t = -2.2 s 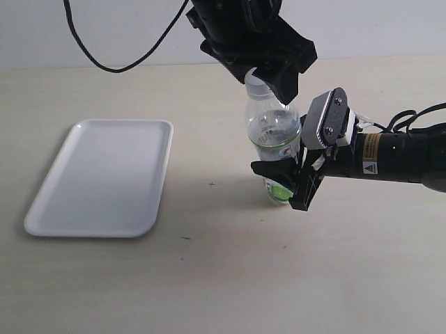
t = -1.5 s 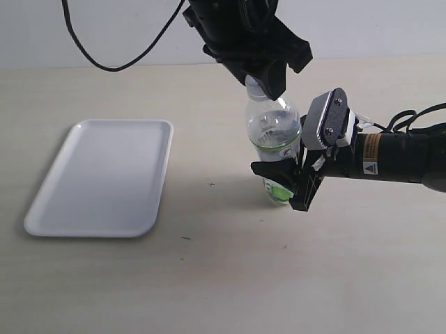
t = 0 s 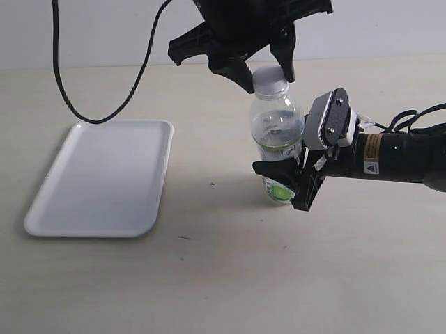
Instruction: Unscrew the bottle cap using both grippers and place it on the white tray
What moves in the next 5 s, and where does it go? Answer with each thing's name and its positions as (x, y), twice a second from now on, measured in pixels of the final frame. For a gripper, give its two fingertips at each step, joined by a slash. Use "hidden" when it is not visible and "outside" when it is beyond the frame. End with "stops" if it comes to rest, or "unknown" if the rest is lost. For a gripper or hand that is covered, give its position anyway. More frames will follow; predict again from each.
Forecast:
robot's left gripper: (257, 91)/(296, 80) (243, 55)/(310, 52) (254, 34)/(318, 44) (239, 56)/(297, 78) (242, 69)/(296, 90) (245, 74)/(300, 93) (256, 78)/(294, 91) (257, 80)/(292, 91) (257, 85)/(295, 89) (256, 93)/(296, 85) (256, 96)/(296, 82)

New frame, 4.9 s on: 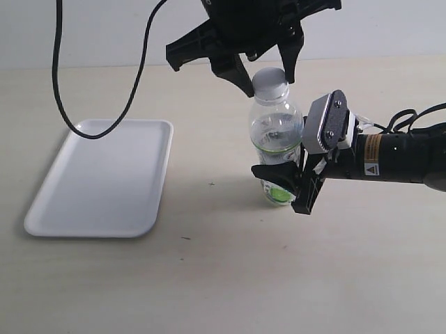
white bottle cap: (270, 83) (273, 83) (278, 83) (297, 93) (309, 78) (273, 28) (204, 72) (136, 117) (119, 146) (111, 173) (111, 174)
robot's left gripper: (256, 96)/(296, 82) (260, 97)/(300, 83) (271, 107)/(308, 86) (272, 103)/(310, 84) (299, 121)/(338, 99) (244, 12)/outside (142, 39)/(178, 47) (121, 122)/(149, 128) (104, 162)/(131, 168) (102, 173)/(128, 180) (102, 172)/(128, 180)

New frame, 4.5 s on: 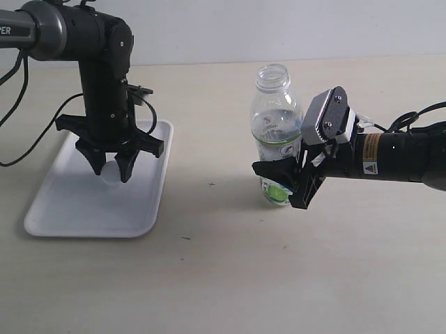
clear plastic bottle with lime label: (277, 139) (278, 139) (278, 138) (279, 138) (280, 138) (281, 139) (284, 141) (288, 141) stops
robot's left gripper: (102, 173)/(128, 180) (102, 172)/(128, 180) (91, 160)/(126, 171) (101, 123)/(136, 134) (125, 125)/(157, 135) (156, 114)/(186, 122) (157, 109)/(187, 117) (149, 93)/(166, 98) (114, 82)/(115, 82) outside outside
robot's right gripper: (256, 171)/(271, 144) (256, 171)/(271, 144) (256, 171)/(271, 144) (255, 168)/(272, 143) (254, 165)/(272, 143) (252, 177)/(270, 149) (261, 181)/(283, 149) (279, 180)/(303, 148) (292, 164)/(311, 150) (307, 149)/(307, 149) (320, 104)/(320, 104)

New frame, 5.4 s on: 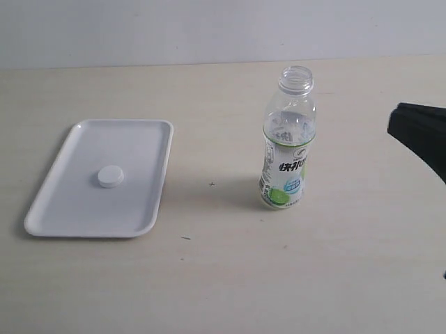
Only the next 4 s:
robot's right gripper: (379, 121)/(379, 121) outside outside outside stops

